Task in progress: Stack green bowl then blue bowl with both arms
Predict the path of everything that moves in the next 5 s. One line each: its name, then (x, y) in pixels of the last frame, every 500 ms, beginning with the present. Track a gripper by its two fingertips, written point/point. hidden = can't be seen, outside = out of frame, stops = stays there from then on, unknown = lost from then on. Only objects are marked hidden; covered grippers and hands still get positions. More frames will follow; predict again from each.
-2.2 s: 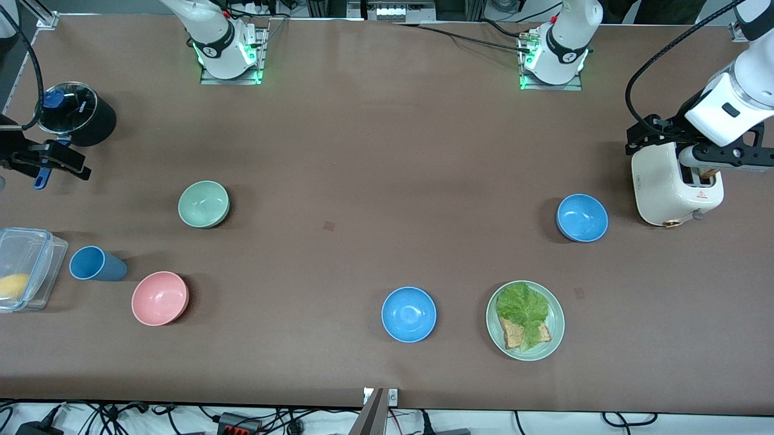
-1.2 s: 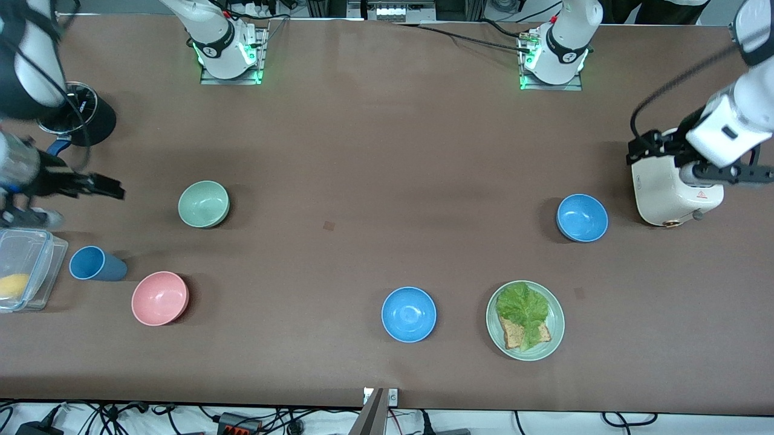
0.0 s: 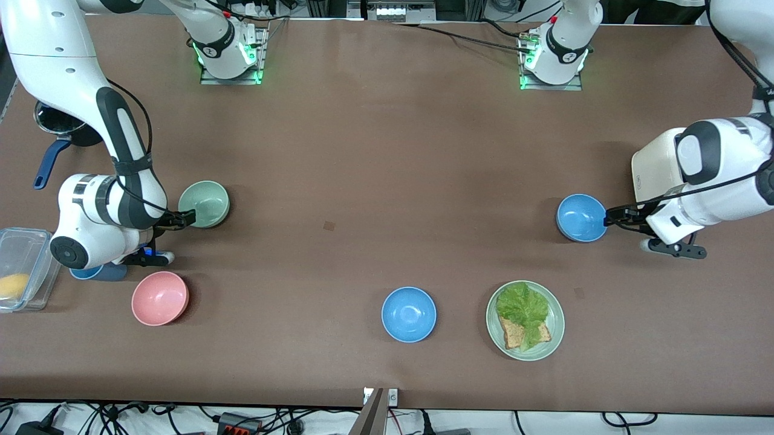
green bowl: (203, 204) (203, 204) (210, 205) (252, 205) (334, 199) (393, 188) (400, 185) stops
blue bowl: (582, 217) (582, 217) (582, 217) (582, 217) (582, 217) (582, 218) (581, 226) (580, 230) (584, 227) (580, 223) (566, 218)
robot's left gripper: (605, 224)/(638, 229) (599, 231)/(629, 238) (596, 232)/(620, 237) (595, 232)/(615, 236) (595, 232)/(613, 236) (596, 233)/(609, 235) (597, 233)/(603, 234) (599, 234)/(601, 234) (602, 232)/(603, 233) (614, 227)/(616, 227) (585, 223)/(587, 223)
robot's right gripper: (166, 211)/(192, 212) (172, 204)/(189, 205) (180, 203)/(181, 203) (217, 209)/(219, 209) (311, 198)/(313, 198) (368, 186)/(370, 186) (375, 184)/(376, 184) (375, 180)/(376, 180) (366, 182)/(389, 182) (306, 202)/(344, 204) (200, 222)/(241, 226)

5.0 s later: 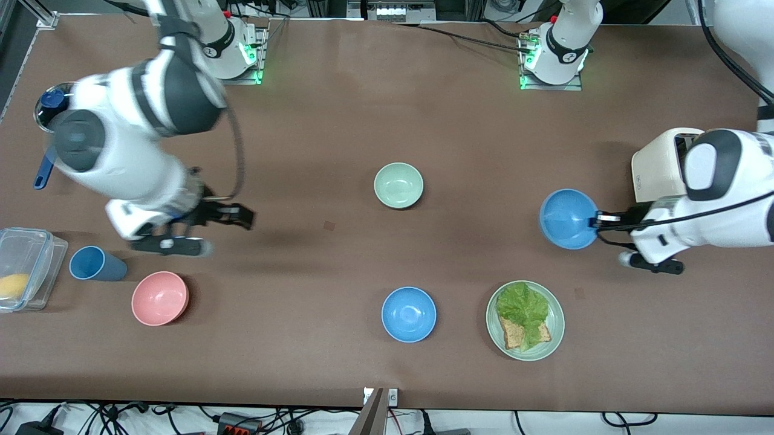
blue bowl: (570, 219) (493, 209) (426, 203) (403, 189) (399, 182) stops
robot's left gripper: (588, 223)/(590, 223) (516, 209)/(518, 209) (447, 195)/(448, 195) (423, 179)/(425, 178) (418, 173)/(419, 172) (415, 170)/(416, 169) (417, 171)/(419, 171) (419, 171)/(420, 171) (416, 174)/(425, 170) (417, 176)/(427, 171) (425, 181)/(435, 176)
robot's right gripper: (205, 222)/(246, 226) (113, 219)/(151, 230) (35, 201)/(80, 208) (27, 195)/(73, 201) (35, 184)/(81, 190) (51, 188)/(95, 192) (49, 188)/(94, 191) (48, 187)/(93, 190) (42, 185)/(88, 186) stops

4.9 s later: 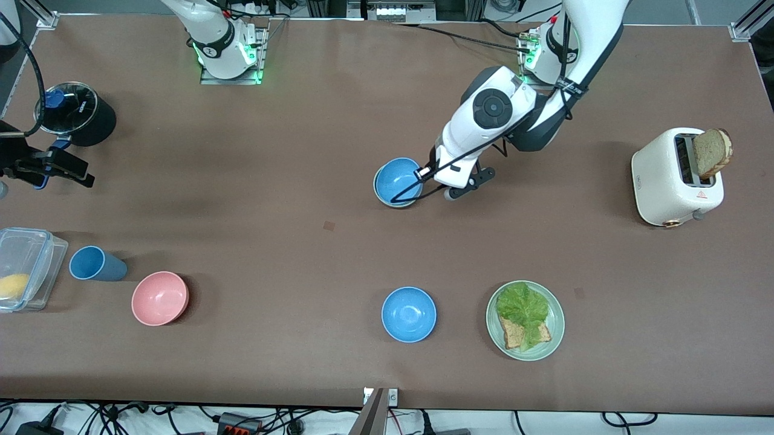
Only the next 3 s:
robot's left gripper: (421, 179)/(431, 174) (443, 190)/(453, 185) (471, 195)/(483, 189) (521, 203)/(536, 198) (600, 198)/(625, 199) (624, 177)/(668, 181) (652, 162)/(702, 164)

